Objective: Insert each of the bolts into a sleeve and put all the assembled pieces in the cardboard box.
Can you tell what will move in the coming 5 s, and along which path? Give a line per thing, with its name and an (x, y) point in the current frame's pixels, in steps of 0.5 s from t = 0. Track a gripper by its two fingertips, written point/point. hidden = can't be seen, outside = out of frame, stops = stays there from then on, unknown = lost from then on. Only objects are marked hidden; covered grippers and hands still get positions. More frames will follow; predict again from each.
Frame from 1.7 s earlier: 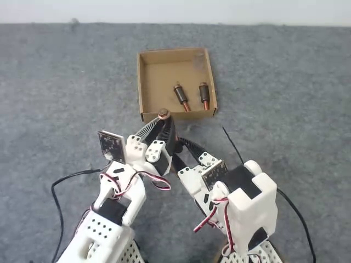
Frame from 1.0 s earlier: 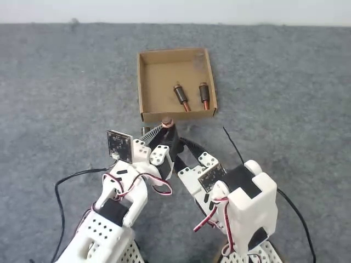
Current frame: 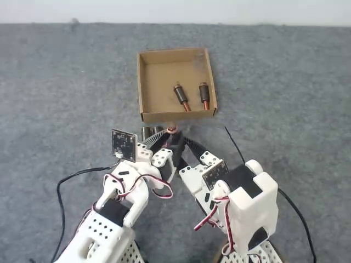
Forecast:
copper bolt: (175, 138) (177, 140) (179, 143) (180, 145) (180, 145) (182, 145) (188, 121) (193, 97) (199, 73) (195, 82) (192, 90)
black sleeve: (179, 145) (179, 145) (179, 145) (179, 145) (179, 145) (182, 144) (187, 120) (193, 96) (198, 72) (194, 80) (191, 87)
left gripper: (168, 130)/(179, 131) (165, 130)/(180, 132) (162, 129)/(181, 132) (150, 126)/(169, 129) (131, 122)/(148, 123) (101, 150)/(107, 150) (97, 150)/(103, 150) (94, 151)/(99, 151) (90, 151)/(95, 151) stops
right gripper: (173, 146)/(183, 138) (173, 146)/(184, 138) (173, 146)/(184, 138) (173, 146)/(184, 138) (173, 145)/(184, 138) (175, 144)/(186, 136) (181, 120)/(192, 114) (187, 97)/(198, 91) (193, 73)/(203, 68) (189, 81)/(200, 77) (186, 88)/(197, 85)

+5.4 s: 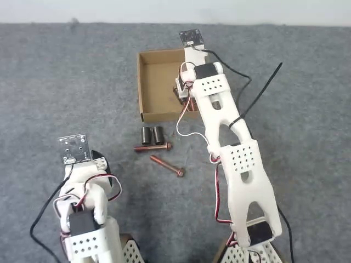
right gripper: (183, 94)/(195, 91) (183, 91)/(197, 88) (188, 89)/(202, 86) (196, 100)/(209, 98) (192, 130)/(205, 129) (180, 153)/(194, 151) (170, 153)/(184, 149) (159, 152)/(173, 146) (155, 148)/(170, 142) (153, 142)/(168, 137) (152, 138)/(166, 134)

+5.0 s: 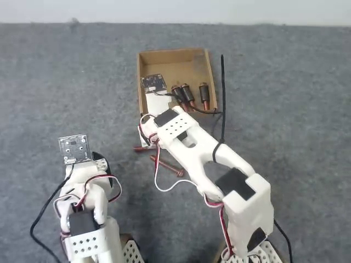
black sleeve: hidden hidden hidden hidden (225, 164) (244, 179) (252, 182) stops
copper bolt: (153, 147) (153, 147) (153, 149) (154, 152) (154, 154) (154, 155) (154, 155) (154, 155) (154, 155) (154, 155) hidden
left gripper: (90, 153)/(95, 153) (90, 153)/(95, 153) (91, 153)/(96, 153) (92, 154)/(97, 154) (94, 154)/(98, 154) (97, 157)/(102, 157) (100, 162)/(105, 162) (114, 160)/(120, 164) (132, 157)/(138, 165) (148, 154)/(153, 166) (153, 151)/(156, 164)
right gripper: (152, 138)/(166, 134) (152, 137)/(164, 134) (170, 144)/(182, 142) (193, 153)/(204, 151) (215, 161)/(226, 160) (239, 177)/(250, 177) (247, 180)/(258, 180) stops

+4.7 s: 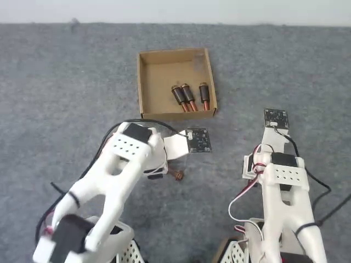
black sleeve: (253, 182) (252, 182) (252, 182) (252, 182) (252, 182) (252, 182) (252, 182) (252, 182) hidden hidden (189, 87)
copper bolt: hidden hidden hidden hidden hidden hidden hidden (114, 121) (92, 139) (90, 138) (88, 138)
left gripper: (152, 152)/(155, 166) (155, 150)/(157, 163) (156, 151)/(158, 161) (158, 152)/(160, 159) (159, 146)/(164, 151) (156, 134)/(163, 138) (135, 120)/(143, 122) (106, 117)/(114, 116) (83, 136)/(91, 134) (81, 136)/(89, 133) (79, 136)/(87, 133)
right gripper: (247, 180)/(259, 180) (246, 180)/(258, 180) (246, 180)/(258, 180) (246, 180)/(258, 180) (246, 180)/(258, 180) (246, 180)/(258, 180) (246, 180)/(258, 180) (244, 172)/(256, 172) (232, 144)/(244, 142) (209, 116)/(221, 113) (186, 88)/(197, 83)

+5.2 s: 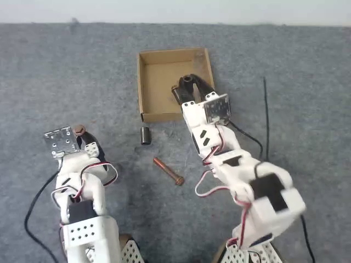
black sleeve: (188, 83) (172, 99) (160, 128) (166, 144) (168, 149) stops
copper bolt: (88, 138) (88, 138) (88, 138) (88, 138) (88, 138) (107, 109) (127, 94) (143, 102) (158, 111) (167, 120) (166, 129)
left gripper: (78, 136)/(87, 133) (78, 136)/(87, 133) (78, 136)/(87, 133) (78, 136)/(87, 133) (78, 136)/(87, 133) (97, 105)/(104, 102) (116, 93)/(126, 89) (133, 99)/(143, 97) (150, 105)/(159, 104) (160, 113)/(168, 113) (159, 123)/(167, 124)
right gripper: (182, 81)/(193, 76) (165, 97)/(177, 91) (153, 127)/(164, 119) (159, 143)/(169, 135) (161, 148)/(171, 140) stops

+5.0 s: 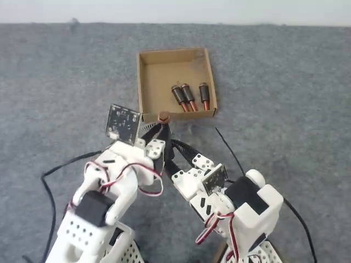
copper bolt: (166, 129) (150, 135) hidden (126, 153) (126, 153) (126, 153) (127, 152) (129, 147) (138, 161) hidden hidden
left gripper: (159, 123)/(167, 124) (150, 123)/(154, 124) (129, 112)/(133, 113) (121, 119)/(127, 119) (118, 139)/(132, 136) (118, 148)/(133, 145) (122, 149)/(132, 149) (124, 143)/(132, 147) (121, 142)/(132, 147) (127, 158)/(140, 165) (128, 160)/(140, 165)

